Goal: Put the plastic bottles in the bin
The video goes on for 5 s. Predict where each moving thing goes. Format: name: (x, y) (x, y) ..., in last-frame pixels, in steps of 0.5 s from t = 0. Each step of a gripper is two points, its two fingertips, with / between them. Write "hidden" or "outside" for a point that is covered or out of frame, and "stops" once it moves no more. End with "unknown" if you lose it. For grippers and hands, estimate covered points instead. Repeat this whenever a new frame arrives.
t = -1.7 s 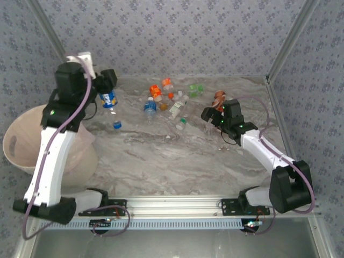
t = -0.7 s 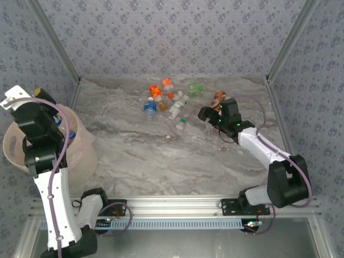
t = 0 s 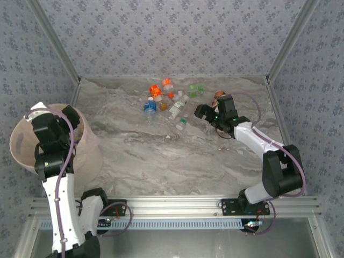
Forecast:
Pepsi bottle with blue cap: (64, 140) (62, 146) (60, 150) hidden (58, 152) stops
copper-brown labelled bottle: (217, 104) (217, 104) (217, 104) (217, 104) (217, 104) (215, 102) (214, 99) (209, 99) (200, 103) (193, 105) (191, 102)
robot's left gripper: (48, 122)/(66, 109) (53, 118)/(74, 105) (79, 101)/(98, 93) (110, 95)/(129, 92) (116, 91)/(135, 89) (129, 92)/(147, 92) (140, 95)/(157, 95) (163, 103)/(178, 105) (181, 112)/(194, 116) (190, 118)/(195, 121) (188, 115)/(193, 118)
robot's right gripper: (198, 112)/(212, 120) (198, 112)/(212, 120) (201, 103)/(217, 110) (216, 94)/(231, 101) (214, 93)/(227, 98) (214, 98)/(224, 101) (214, 91)/(223, 94) (204, 88)/(212, 92) (191, 93)/(197, 98) (190, 92)/(196, 98) (192, 88)/(200, 96)

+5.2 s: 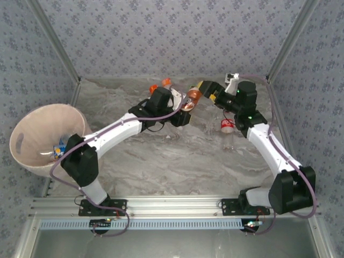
copper-brown labelled bottle: (190, 101) (162, 88) (121, 78) (65, 89) (40, 125) (61, 150) (59, 153) hidden hidden hidden hidden
robot's left gripper: (185, 115)/(190, 118) (161, 101)/(167, 103) (123, 90)/(132, 90) (70, 105)/(80, 102) (34, 143)/(44, 137) (25, 145)/(47, 130) (45, 132)/(66, 116) (82, 105)/(101, 97) (128, 94)/(145, 93) (139, 100)/(158, 97) (141, 111)/(158, 110)
robot's right gripper: (199, 85)/(208, 93) (208, 90)/(221, 99) (206, 91)/(219, 99) (205, 91)/(218, 100) (202, 85)/(214, 94) (202, 86)/(215, 95) (205, 92)/(219, 101) (208, 100)/(223, 110) (207, 102)/(223, 110) (209, 101)/(225, 107) (210, 101)/(226, 108)

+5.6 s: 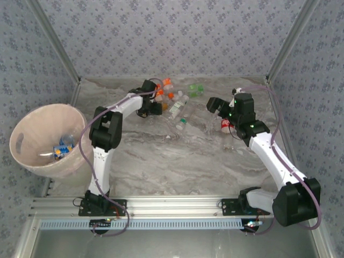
blue-label water bottle with white cap: (150, 110) (144, 102) (138, 93) (119, 87) (83, 94) (65, 110) (72, 126) (76, 139) (76, 139) hidden hidden
robot's left gripper: (146, 113)/(158, 112) (143, 114)/(154, 114) (139, 104)/(149, 103) (119, 84)/(131, 81) (79, 94)/(92, 88) (53, 113)/(67, 105) (58, 123)/(77, 112) (66, 119)/(85, 106) (89, 101)/(104, 92) (125, 95)/(141, 91) (136, 95)/(151, 92)
robot's right gripper: (211, 101)/(227, 108) (211, 102)/(227, 108) (210, 102)/(226, 108) (207, 103)/(224, 109) (205, 103)/(221, 109) (205, 103)/(221, 110) (203, 104)/(219, 110) (206, 104)/(222, 111) (221, 112)/(238, 118) (220, 120)/(234, 123) (219, 124)/(230, 126)

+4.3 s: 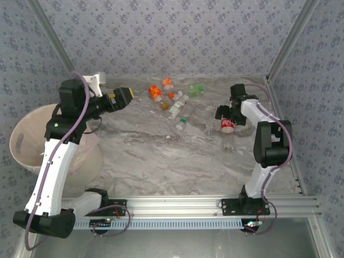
cola bottle with red label and cap: (227, 129) (226, 129) (225, 127) (219, 110) (210, 102) (200, 96) (195, 94) (190, 96) (173, 89) (123, 73) (58, 85)
robot's left gripper: (116, 97)/(131, 92) (132, 94)/(147, 91) (146, 97)/(161, 96) (159, 102)/(174, 103) (173, 107)/(187, 112) (184, 106)/(196, 111) (188, 105)/(196, 109) (183, 110)/(190, 112) (168, 102)/(175, 104) (123, 89)/(133, 90) (58, 101)/(71, 98)
robot's right gripper: (220, 118)/(236, 122) (220, 124)/(233, 126) (219, 123)/(229, 124) (214, 104)/(224, 106) (195, 90)/(203, 94) (187, 85)/(194, 89) (188, 85)/(196, 92) (206, 80)/(211, 92) (209, 87)/(215, 97) (208, 90)/(217, 100) (204, 90)/(214, 99)

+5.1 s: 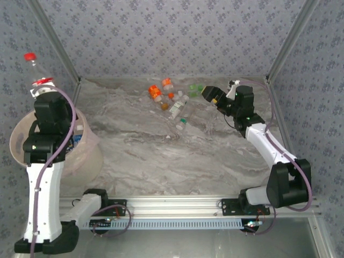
cola bottle with red label and cap: (45, 87) (26, 109) (21, 124) (59, 138) stops
clear bottle with green cap: (185, 116) (185, 116) (185, 116) (185, 116) (185, 116) (185, 116) (185, 116) (186, 116) (187, 117) (196, 119) (201, 115)
robot's left gripper: (49, 106)/(62, 102) (32, 127)/(44, 121) (24, 141)/(41, 133) (20, 142)/(45, 127) (43, 129)/(65, 114) (79, 105)/(95, 95) (117, 97)/(132, 93) (115, 97)/(132, 93) (115, 98)/(132, 94) (120, 100)/(136, 96) (144, 103)/(159, 102)
robot's right gripper: (203, 90)/(213, 100) (202, 89)/(214, 98) (202, 90)/(214, 98) (202, 91)/(214, 99) (202, 92)/(215, 101) (197, 98)/(212, 107) (186, 100)/(202, 107) (185, 102)/(199, 107) (187, 107)/(200, 111) (193, 112)/(202, 116) (198, 106)/(207, 111)

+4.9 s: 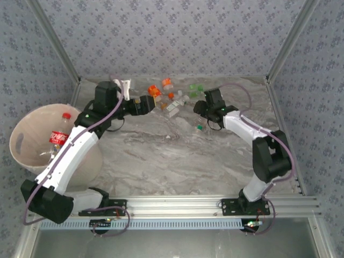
clear bottle with green cap: (202, 116) (197, 113) (193, 110) (190, 108) (185, 105) (165, 107) (125, 112) (85, 117) (70, 128) (72, 135) (72, 135)
robot's left gripper: (138, 102)/(154, 101) (164, 111)/(179, 114) (179, 107)/(193, 111) (188, 107)/(197, 110) (183, 106)/(192, 109) (166, 100)/(176, 103) (128, 96)/(140, 97) (64, 107)/(79, 103) (61, 122)/(78, 118) (57, 118)/(82, 113) (72, 111)/(93, 103)
robot's right gripper: (198, 108)/(206, 112) (196, 97)/(203, 102) (193, 94)/(199, 100) (190, 93)/(195, 99) (193, 87)/(202, 99) (215, 89)/(225, 100) (212, 91)/(223, 101) (210, 91)/(220, 102) (211, 91)/(221, 102) (213, 91)/(222, 102) (214, 93)/(224, 105)

